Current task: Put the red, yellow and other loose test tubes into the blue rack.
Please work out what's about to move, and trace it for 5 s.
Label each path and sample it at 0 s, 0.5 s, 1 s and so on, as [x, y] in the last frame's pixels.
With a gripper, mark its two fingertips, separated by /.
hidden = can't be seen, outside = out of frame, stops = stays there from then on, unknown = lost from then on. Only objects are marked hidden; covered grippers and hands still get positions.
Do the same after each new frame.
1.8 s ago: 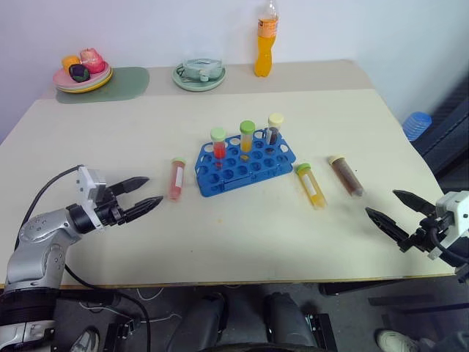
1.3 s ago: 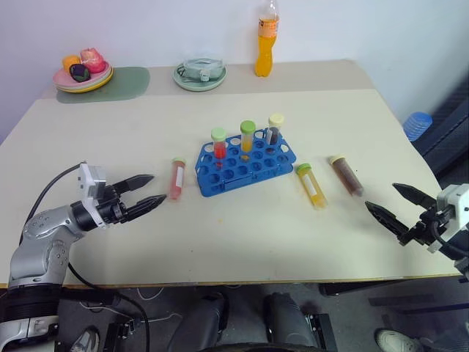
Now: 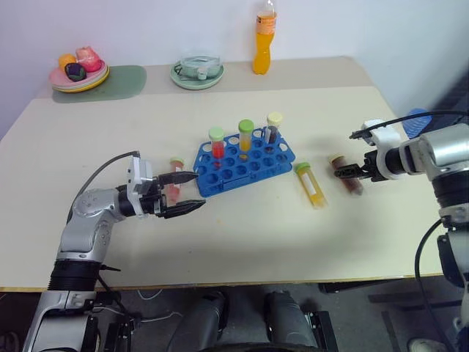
brown test tube with cream cap: [346, 175] [344, 174] [350, 172] [337, 175] [298, 136] [280, 128] [280, 137] [280, 139] [276, 142] [280, 148] [282, 149]
left gripper: [199, 175]/[207, 202] [200, 180]/[208, 206] [201, 183]/[209, 209] [203, 180]/[211, 207] [203, 177]/[212, 203] [202, 174]/[210, 200] [199, 169]/[210, 193] [199, 164]/[211, 186] [200, 163]/[213, 186] [205, 162]/[219, 185] [207, 171]/[218, 195]
right gripper: [333, 174]/[350, 168] [325, 170]/[344, 164] [336, 170]/[347, 161] [324, 175]/[337, 165] [286, 132]/[305, 126] [270, 122]/[289, 119] [272, 130]/[289, 128] [270, 132]/[288, 131] [264, 134]/[291, 128] [272, 144]/[303, 128] [295, 162]/[321, 133]

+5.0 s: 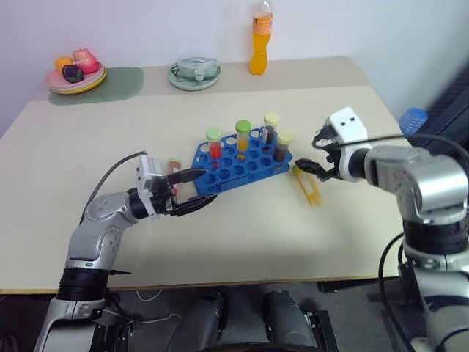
yellow test tube with green cap: [308, 185] [310, 184] [311, 184] [313, 185] [267, 157] [234, 129] [241, 140] [247, 144] [250, 146] [249, 151] [249, 156]
left gripper: [207, 171]/[218, 195] [206, 175]/[216, 199] [205, 179]/[215, 203] [203, 181]/[213, 205] [201, 177]/[211, 201] [199, 172]/[210, 195] [194, 164]/[209, 186] [193, 160]/[209, 182] [194, 162]/[209, 182] [193, 163]/[208, 184] [191, 159]/[207, 180]
right gripper: [295, 162]/[321, 133] [296, 168]/[317, 146] [298, 174]/[314, 158] [298, 180]/[311, 169] [253, 151]/[269, 140] [222, 119]/[242, 111] [230, 130]/[250, 123] [236, 135]/[255, 129] [240, 137]/[258, 132] [239, 142]/[257, 138] [232, 149]/[258, 133]

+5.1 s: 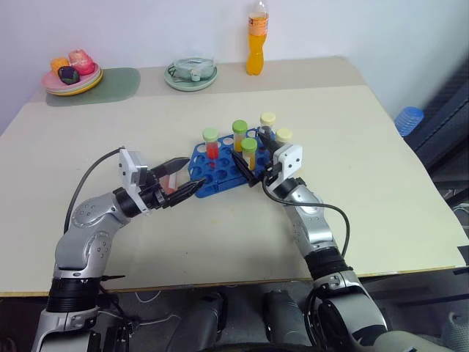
brown test tube with cream cap: [279, 147] [278, 148] [281, 148] [283, 148] [285, 148] [283, 148] [282, 148] [281, 148] [289, 149] stops
yellow test tube with green cap: [249, 157] [249, 157] [251, 157] [253, 157] [256, 157] [254, 157] [253, 157] [252, 157] [260, 158] stops
red test tube with pale green cap: [170, 181] [170, 181] [172, 180] [173, 180] [175, 177] [171, 179] [166, 180] [161, 177] [203, 133] [227, 148] [237, 161]
left gripper: [191, 158]/[207, 179] [151, 139]/[174, 145] [160, 143]/[178, 151] [169, 146]/[182, 157] [178, 153]/[187, 166] [174, 158]/[182, 169] [169, 164]/[177, 173] [166, 165]/[171, 172] [202, 120]/[216, 127] [225, 135]/[239, 145] [234, 150]/[246, 158]
right gripper: [231, 150]/[258, 132] [263, 193]/[284, 165] [269, 183]/[290, 152] [275, 173]/[296, 140] [284, 166]/[304, 130] [285, 172]/[305, 135] [286, 178]/[305, 139] [288, 181]/[306, 143] [292, 192]/[311, 158] [304, 194]/[328, 162] [306, 188]/[332, 156]

